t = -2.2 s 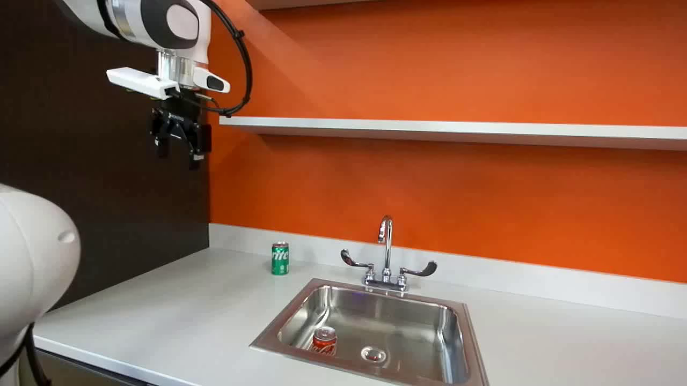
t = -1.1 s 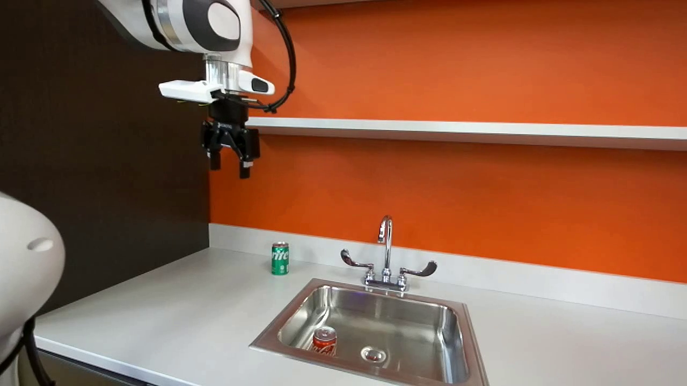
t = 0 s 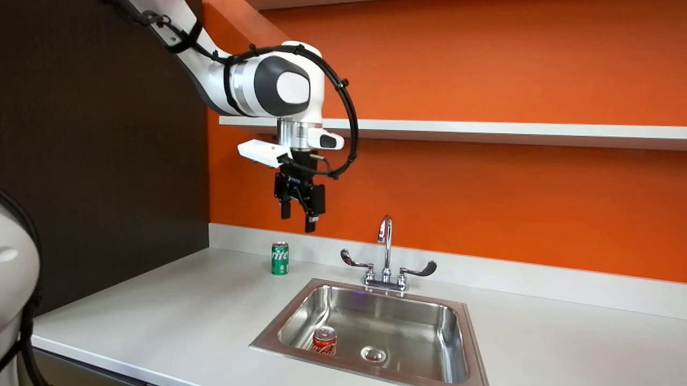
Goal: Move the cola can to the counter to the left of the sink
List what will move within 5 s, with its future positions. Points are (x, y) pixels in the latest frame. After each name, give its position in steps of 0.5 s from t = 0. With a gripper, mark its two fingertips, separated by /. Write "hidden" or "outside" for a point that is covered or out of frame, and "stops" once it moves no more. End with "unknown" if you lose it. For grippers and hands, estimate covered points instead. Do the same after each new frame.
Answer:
gripper: (311, 231)/(287, 219) (330, 257)/(306, 243) (333, 283)/(310, 266) (337, 301)/(314, 284) (347, 325)/(324, 305) (351, 341)/(330, 319) (355, 335)/(334, 316) (343, 330)/(322, 312) (333, 331)/(312, 314) (332, 336)/(310, 319) (332, 339)/(311, 322)

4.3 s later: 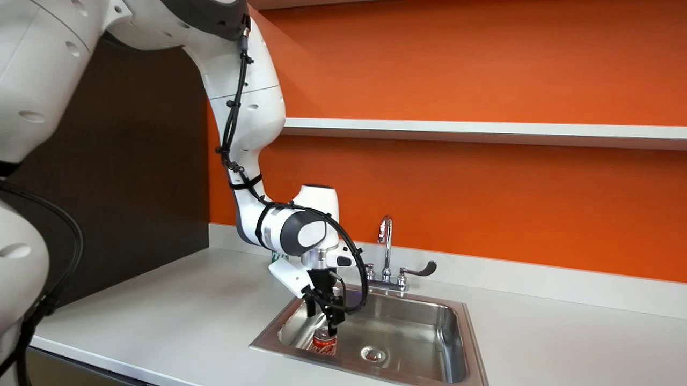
red cola can: (325, 348) (325, 348) (325, 348) (325, 348) (325, 348) (325, 348) (325, 347) (328, 343) (334, 325) (321, 299) (290, 282)
gripper: (333, 333)/(311, 317) (332, 338)/(310, 321) (333, 341)/(312, 324) (334, 347)/(313, 330) (336, 349)/(315, 332) (336, 352)/(316, 335) (333, 351)/(319, 339) (335, 344)/(321, 333) (342, 322)/(328, 313) (331, 293)/(316, 286) (299, 274)/(284, 269)

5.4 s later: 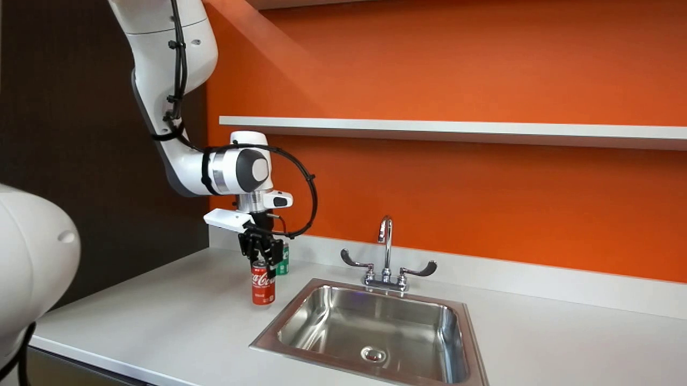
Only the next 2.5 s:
red cola can: (263, 283) (254, 288) (244, 293) (238, 296) stops
gripper: (273, 276)/(257, 271) (254, 282)/(238, 277) (249, 288)/(232, 283) (252, 286)/(227, 280) (250, 265)/(225, 259) (232, 244)/(206, 239)

